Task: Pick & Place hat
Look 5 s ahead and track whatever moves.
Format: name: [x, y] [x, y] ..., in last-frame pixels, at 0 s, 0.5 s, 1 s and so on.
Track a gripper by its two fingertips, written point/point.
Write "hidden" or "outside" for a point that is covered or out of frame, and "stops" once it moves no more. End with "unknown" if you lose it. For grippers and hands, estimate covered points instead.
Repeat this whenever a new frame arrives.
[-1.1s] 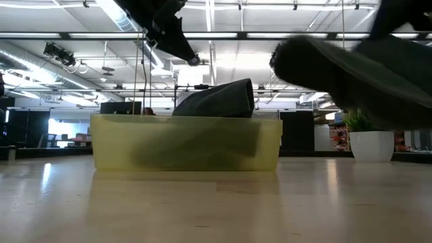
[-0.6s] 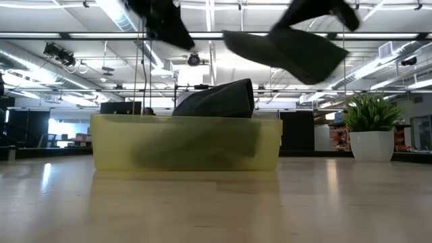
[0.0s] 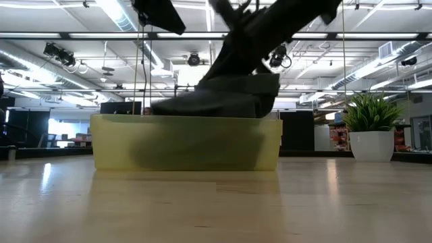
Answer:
dark gray slipper: [220, 99] [213, 104] [206, 110] [199, 115] [199, 118] [199, 121] stops
dark gray slipper: [204, 135] [199, 135] [194, 135] stops
robot's left gripper: [182, 31]/[183, 28] [168, 77]/[168, 74] [163, 96]/[163, 92] [163, 117]/[163, 114] [152, 135]/[152, 134] [158, 104]/[158, 101] [129, 16]/[128, 12] [102, 10]/[99, 5] [96, 6]/[92, 2] [108, 35]/[105, 32] [109, 41]/[107, 38]
robot's right gripper: [208, 78]/[208, 78] [183, 92]/[184, 94] [187, 60]/[189, 66] [207, 79]/[207, 79] [219, 157]/[219, 157] [246, 108]/[246, 109] [288, 4]/[288, 5] outside [349, 13]/[349, 13] [353, 26]/[353, 27] [352, 34]/[351, 34]

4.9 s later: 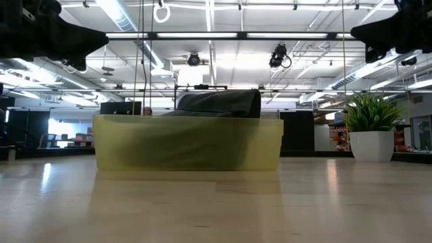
robot's left gripper: [109, 40]/[106, 37] [109, 44]/[107, 41] [109, 44]/[107, 41] [113, 50]/[111, 47] stops
robot's right gripper: [352, 31]/[352, 31] [348, 49]/[348, 50] stops

